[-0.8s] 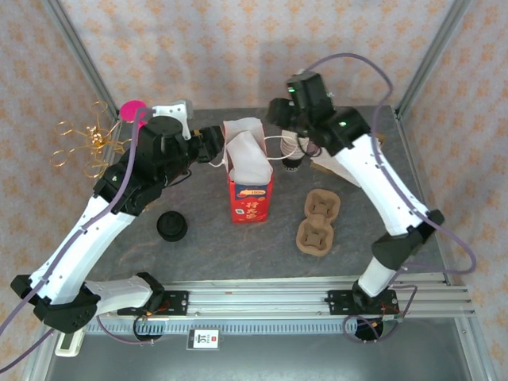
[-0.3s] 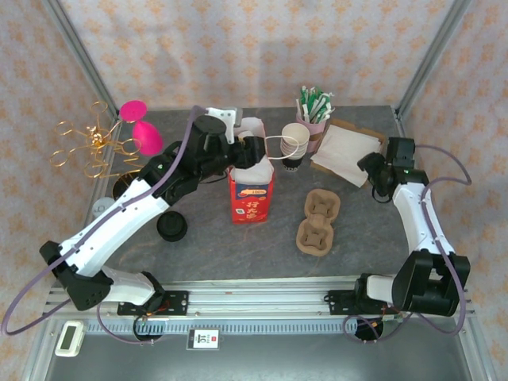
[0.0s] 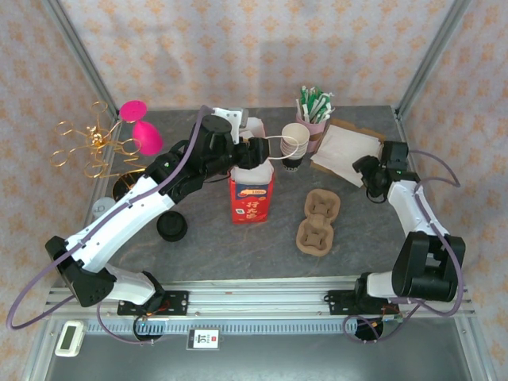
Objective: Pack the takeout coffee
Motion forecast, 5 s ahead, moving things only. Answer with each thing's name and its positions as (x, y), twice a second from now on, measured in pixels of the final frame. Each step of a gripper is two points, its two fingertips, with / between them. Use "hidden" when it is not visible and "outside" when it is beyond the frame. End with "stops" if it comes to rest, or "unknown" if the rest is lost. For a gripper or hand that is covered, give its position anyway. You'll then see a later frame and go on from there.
white paper napkin: (345, 154) (346, 152) (347, 150) (352, 138) (324, 102) (323, 100) (300, 120) (277, 140) (267, 143) (268, 137) (268, 153)
robot's left gripper: (247, 141)/(266, 143) (246, 141)/(265, 142) (244, 138)/(264, 140) (248, 117)/(273, 127) (288, 108)/(310, 125) (305, 104)/(306, 105) (278, 97)/(278, 97) (246, 125)/(246, 125) (259, 120)/(259, 120) (267, 124)/(267, 125) (272, 127)/(273, 127)
robot's right gripper: (359, 167)/(368, 183) (353, 177)/(361, 191) (359, 167)/(359, 167) (367, 113)/(367, 113) (337, 81)/(337, 81) (324, 84)/(324, 84) (342, 71)/(356, 75) (300, 83)/(319, 74) (271, 156)/(283, 130) (265, 151)/(276, 118) (269, 141)/(281, 110)

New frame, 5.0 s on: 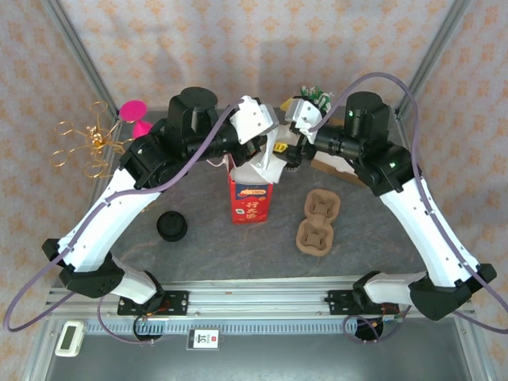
white paper napkin: (268, 153) (271, 147) (264, 129) (248, 122) (243, 138) (243, 142) (246, 145) (247, 153) (247, 159) (248, 161) (248, 167)
robot's left gripper: (272, 127)/(273, 128) (272, 128)/(272, 128) (215, 108)/(237, 124) (192, 146)/(213, 143) (203, 160)/(218, 154) stops
robot's right gripper: (269, 141)/(281, 110) (268, 132)/(268, 132) (284, 115)/(284, 115) (258, 116)/(258, 116) (252, 134)/(252, 134) (245, 139)/(258, 140) (240, 119)/(259, 120) (250, 129)/(250, 129) (242, 148)/(255, 146) (244, 137)/(251, 136) (248, 152)/(249, 152)

